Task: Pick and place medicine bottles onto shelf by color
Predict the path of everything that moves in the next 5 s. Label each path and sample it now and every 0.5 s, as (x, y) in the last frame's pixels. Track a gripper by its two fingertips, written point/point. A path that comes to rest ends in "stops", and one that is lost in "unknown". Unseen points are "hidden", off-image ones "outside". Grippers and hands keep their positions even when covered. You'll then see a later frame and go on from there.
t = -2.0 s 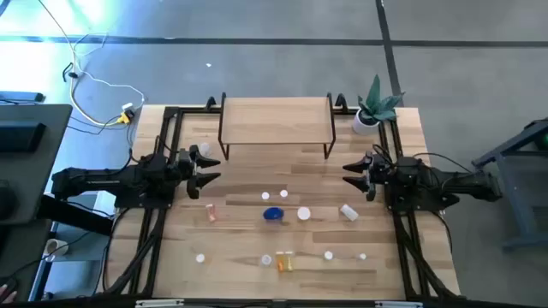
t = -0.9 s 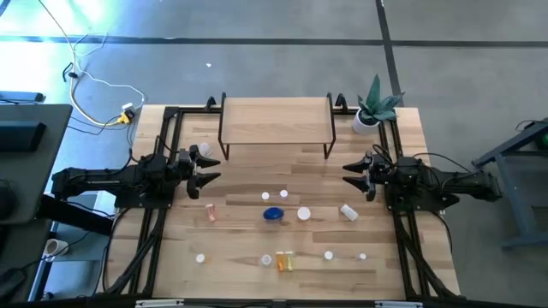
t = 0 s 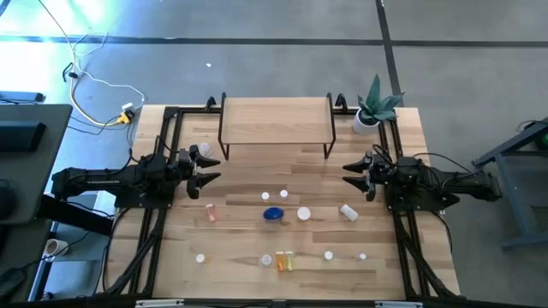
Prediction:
robot's left gripper: (221, 164)/(221, 175) (221, 164)/(221, 174) (221, 164)/(221, 171) (218, 153)/(217, 161) (227, 146)/(225, 161) (256, 174)/(255, 191) (271, 194)/(271, 211) (279, 203)/(279, 220) (278, 207)/(278, 223) (274, 206)/(274, 221) (274, 213)/(274, 223)

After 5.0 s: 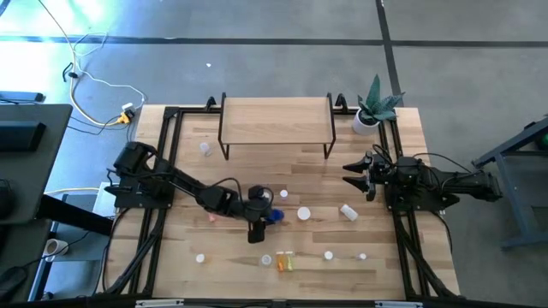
blue-lidded jar: (274, 216) (276, 211) (264, 163) (239, 118) (237, 107) stops
robot's left gripper: (274, 213)/(274, 223) (276, 207)/(276, 216) (264, 156)/(264, 165) (236, 110)/(238, 120) (236, 98)/(238, 106) (238, 103)/(240, 110) (236, 102)/(239, 110) (233, 98)/(238, 109) (227, 87)/(233, 99) (232, 100)/(237, 112) (249, 136)/(249, 147)

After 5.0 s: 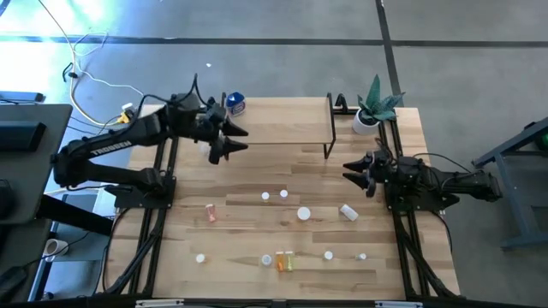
robot's left gripper: (249, 136)/(249, 147) (254, 153)/(255, 164) (252, 157)/(252, 169) (232, 157)/(232, 168) (215, 159)/(214, 170) (212, 159)/(211, 171) stops
robot's right gripper: (342, 173)/(342, 165) (351, 153)/(350, 148) (358, 143)/(358, 135) (334, 150)/(336, 140) (315, 158)/(318, 147) (299, 181)/(302, 169) (289, 197)/(292, 186) (281, 198)/(284, 186) (274, 193)/(278, 182) (279, 194)/(282, 182) (279, 198)/(282, 187)

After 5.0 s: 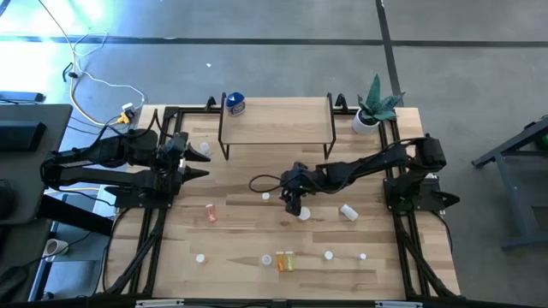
pink bottle with white cap: hidden hidden hidden hidden hidden (277, 186) (269, 156) (274, 118) (283, 101) (289, 102) hidden
robot's left gripper: (211, 161)/(210, 173) (211, 161)/(210, 173) (212, 158)/(212, 168) (212, 156)/(212, 166) (212, 154)/(212, 165) (212, 153)/(213, 164) (212, 147)/(215, 158) (215, 143)/(219, 154) (212, 129)/(218, 140) (203, 115)/(211, 123) (198, 110)/(207, 117)
robot's right gripper: (279, 198)/(282, 187) (281, 201)/(283, 190) (282, 198)/(284, 192) (282, 198)/(283, 193) (282, 198)/(283, 193) (272, 193)/(274, 189) (264, 164)/(266, 159) (271, 116)/(274, 112) (287, 96)/(291, 92) (287, 104)/(290, 101) (291, 107)/(295, 103)

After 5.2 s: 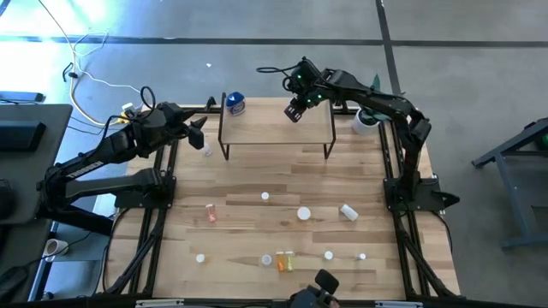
white medicine bottle: (205, 150) (205, 150) (205, 150) (205, 150) (205, 150) (205, 150) (205, 150) (205, 150) (205, 150) (205, 149) (205, 131)
robot's left gripper: (198, 110)/(207, 117) (196, 113)/(206, 120) (192, 121)/(204, 129) (185, 124)/(197, 130) (191, 137)/(199, 147) (199, 141)/(202, 154) (201, 141)/(205, 153) (201, 144)/(206, 155) (203, 141)/(208, 153) (206, 144)/(208, 150) (201, 139)/(204, 145)
robot's right gripper: (292, 108)/(296, 104) (291, 110)/(297, 103) (290, 109)/(297, 101) (291, 98)/(299, 91) (296, 89)/(304, 81) stops

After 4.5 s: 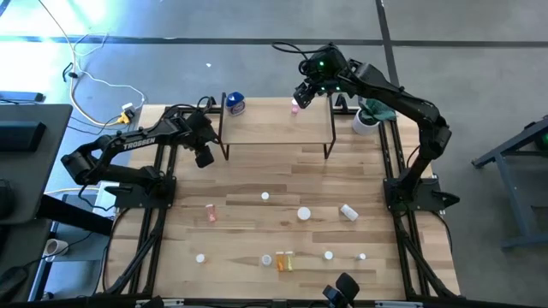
white medicine bottle: (205, 149) (205, 131) (206, 117) (216, 117) (225, 116) (230, 119) (234, 123) (234, 124) (234, 125) hidden (234, 125)
robot's left gripper: (206, 144)/(208, 150) (201, 139)/(204, 145) (194, 111)/(199, 117) (194, 92)/(200, 98) (221, 110)/(225, 117) (232, 119)/(236, 126) (233, 118)/(237, 124) (233, 118)/(237, 124) (232, 116)/(238, 125) (227, 110)/(233, 119) (215, 106)/(222, 115)
robot's right gripper: (296, 89)/(304, 82) (296, 89)/(304, 82) (296, 89)/(304, 82) (296, 89)/(304, 82) (296, 89)/(304, 82) (296, 89)/(304, 82) (296, 89)/(304, 82) (296, 89)/(304, 82) (297, 90)/(304, 82) (300, 90)/(308, 82) (311, 101)/(318, 92)

